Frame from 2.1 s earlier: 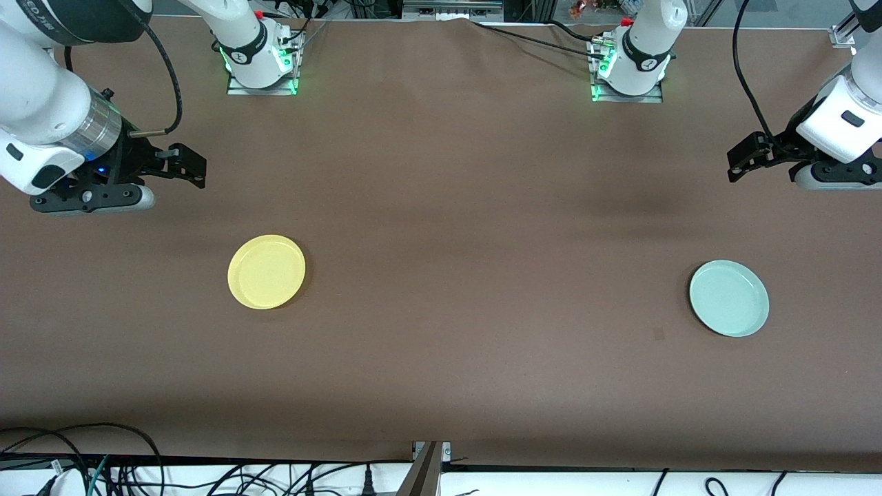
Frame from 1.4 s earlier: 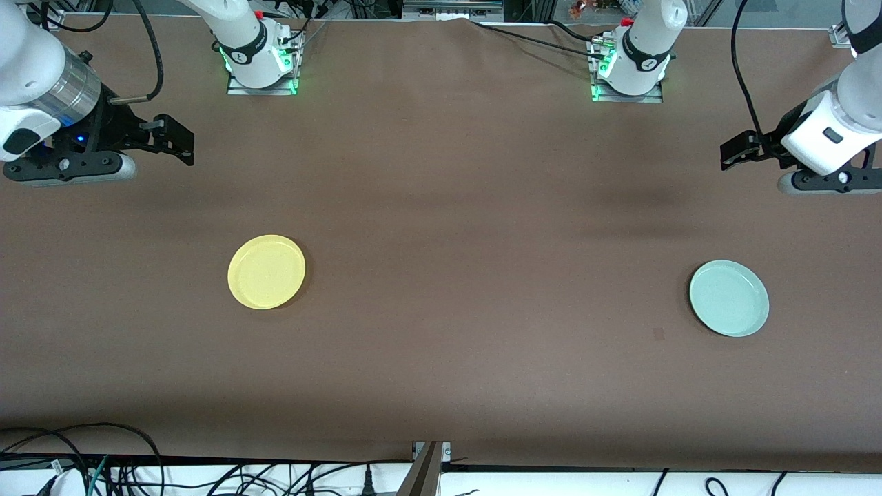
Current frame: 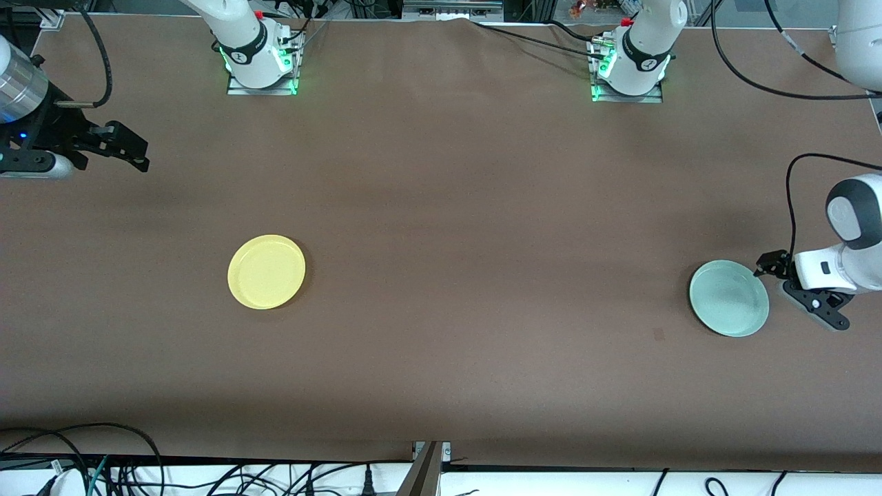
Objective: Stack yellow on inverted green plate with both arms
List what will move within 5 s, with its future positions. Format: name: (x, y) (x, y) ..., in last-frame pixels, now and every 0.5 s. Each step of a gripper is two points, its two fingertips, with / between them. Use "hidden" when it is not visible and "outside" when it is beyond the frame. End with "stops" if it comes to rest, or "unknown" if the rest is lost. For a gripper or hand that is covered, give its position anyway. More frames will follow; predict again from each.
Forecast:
green plate: (729, 298) (729, 298) (729, 298) (730, 296) (730, 293) (730, 293) (730, 293) (730, 293) (733, 293) (728, 282) (707, 269)
robot's left gripper: (759, 276)/(794, 302) (763, 300)/(797, 325) (751, 306)/(782, 327) (760, 315)/(767, 320) (767, 314)/(770, 316) (784, 303)/(784, 304) (766, 314)/(780, 325) (759, 313)/(773, 324) (765, 318)/(766, 319) (763, 306)/(764, 308) (758, 306)/(759, 307)
robot's right gripper: (88, 166)/(144, 167) (109, 165)/(166, 164) (110, 165)/(167, 163) (104, 165)/(162, 164) stops

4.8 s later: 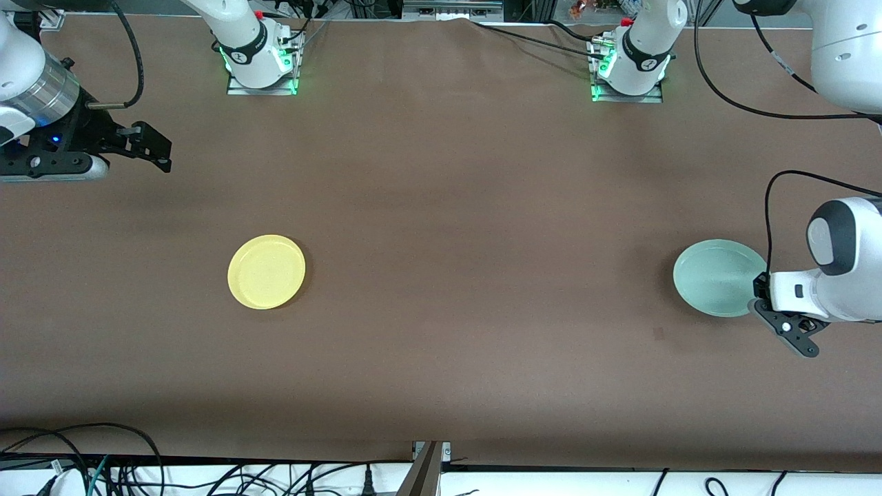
green plate: (721, 278) (692, 260) (632, 241) (560, 242) (503, 242) (472, 238) (456, 235) stops
robot's left gripper: (759, 304)/(760, 305) (735, 289)/(737, 290) (659, 258)/(661, 258) (556, 238)/(557, 239) (511, 237)/(512, 237) (471, 216)/(471, 215) (432, 201)/(445, 200) (426, 204)/(465, 203) (551, 249)/(600, 247) (692, 234)/(748, 235) (739, 204)/(795, 206)
robot's right gripper: (110, 169)/(166, 168) (102, 170)/(156, 170) (99, 169)/(153, 170) (111, 174)/(164, 174) (140, 185)/(188, 184) (130, 188)/(177, 189) (135, 203)/(181, 205) (138, 216)/(181, 219) (143, 223)/(186, 226) (170, 241)/(210, 244) (199, 261)/(236, 261)

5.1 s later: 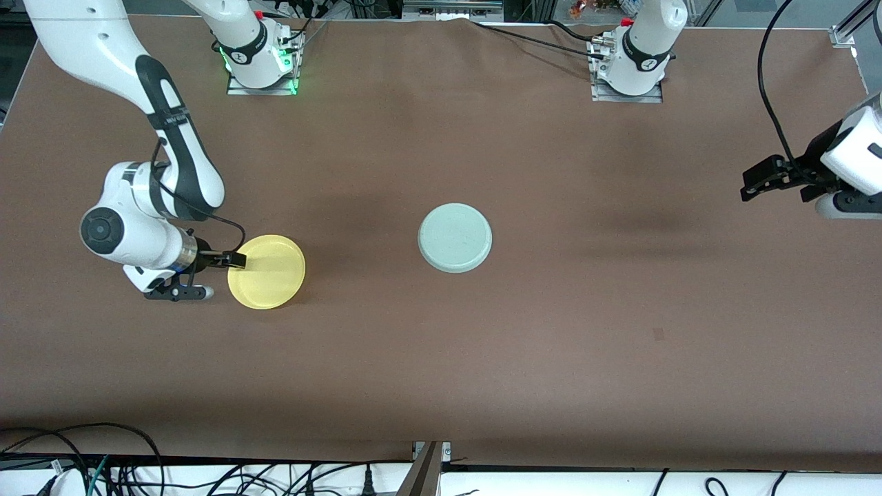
yellow plate: (266, 271) (266, 271) (286, 282) (307, 292) (368, 264) (441, 224) (445, 222) stops
robot's right gripper: (205, 264)/(241, 264) (224, 269)/(244, 270) (233, 273)/(234, 273) (261, 284)/(262, 284) (330, 253)/(330, 254) (408, 211)/(409, 211) (423, 198)/(424, 198) (412, 209)/(413, 209) (419, 209)/(420, 209) (414, 214)/(422, 216) (390, 202)/(421, 213)

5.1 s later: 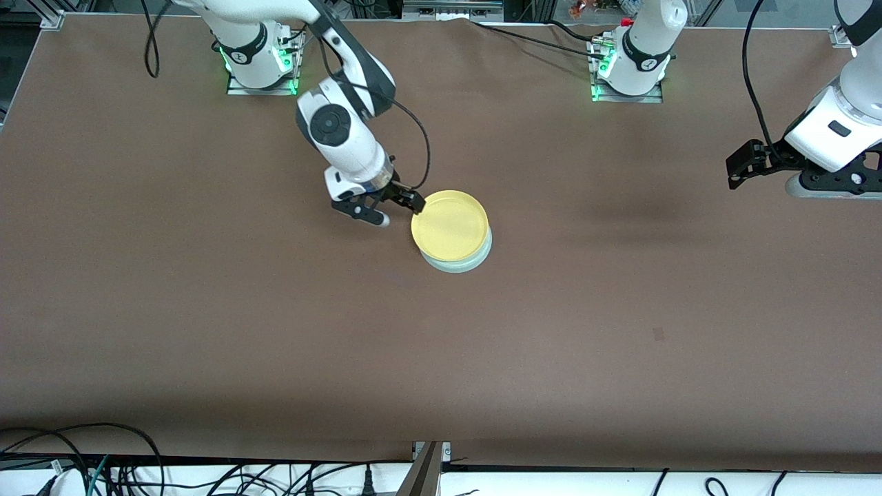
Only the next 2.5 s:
robot's right gripper: (385, 199)/(416, 210) (303, 194)/(341, 210) (205, 159)/(247, 178) (173, 155)/(216, 175) (131, 153)/(183, 156) (114, 137)/(168, 133)

